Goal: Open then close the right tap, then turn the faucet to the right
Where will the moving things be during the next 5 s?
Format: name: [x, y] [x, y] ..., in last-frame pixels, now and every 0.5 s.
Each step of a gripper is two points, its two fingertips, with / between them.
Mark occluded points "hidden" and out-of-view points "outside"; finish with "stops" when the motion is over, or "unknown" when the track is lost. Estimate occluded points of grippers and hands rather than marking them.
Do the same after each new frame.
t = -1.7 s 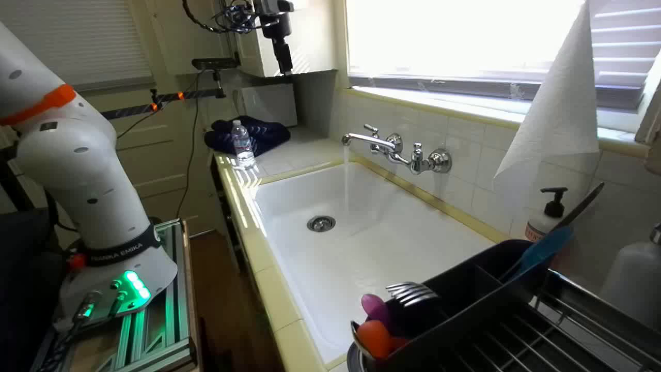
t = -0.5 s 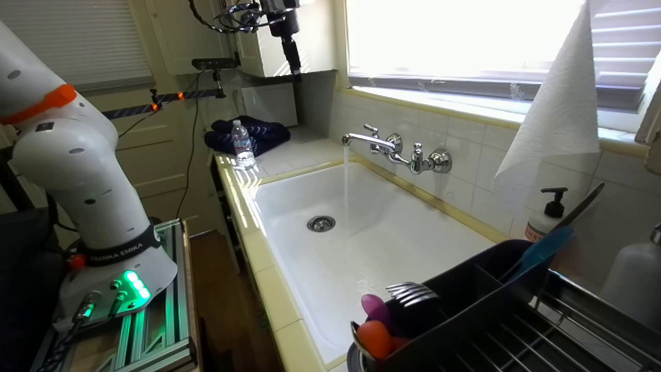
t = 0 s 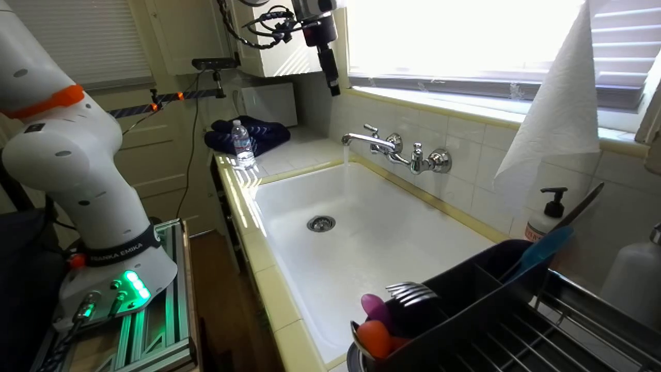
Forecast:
gripper: [336, 95]/[332, 87] [344, 102]/[338, 94] [347, 103]/[339, 96] [369, 116]/[359, 109] [378, 121]/[362, 114] [381, 120]/[361, 116] [390, 128]/[364, 123] [399, 138]/[370, 132] [398, 151]/[378, 147] [404, 151]/[401, 150] [411, 151]/[410, 151]

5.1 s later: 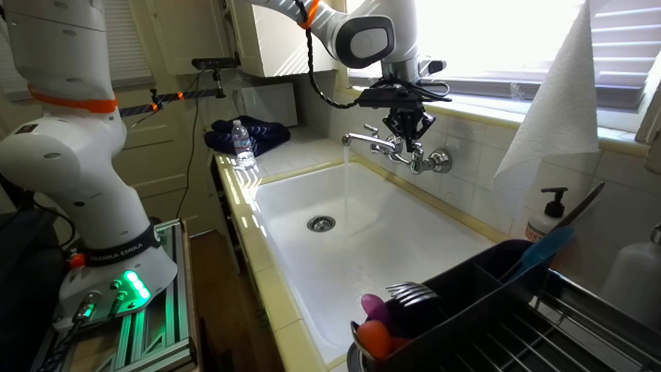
gripper: [411, 152]/[411, 152] [428, 147]/[428, 147] [445, 145]/[445, 145] [426, 139]/[426, 139] [412, 151]/[412, 151] [419, 156]/[419, 156] [426, 157]/[425, 157] [429, 156]/[429, 156] [429, 156]/[429, 156] [422, 144]/[422, 144] [396, 125]/[387, 122]

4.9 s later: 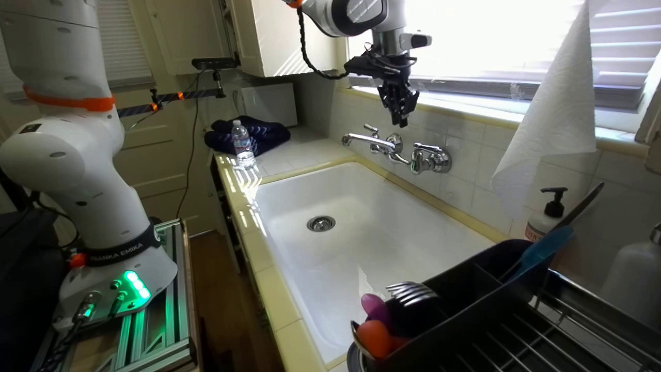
gripper: [403, 127]/[396, 125] [383, 125]/[371, 121] [365, 133]/[358, 127] [355, 142]/[352, 137] [354, 143]/[352, 138] [355, 146]/[352, 140] [360, 147]/[354, 141] [363, 147]/[356, 140] [363, 131]/[353, 123] [357, 109]/[347, 102] [352, 97]/[341, 92]

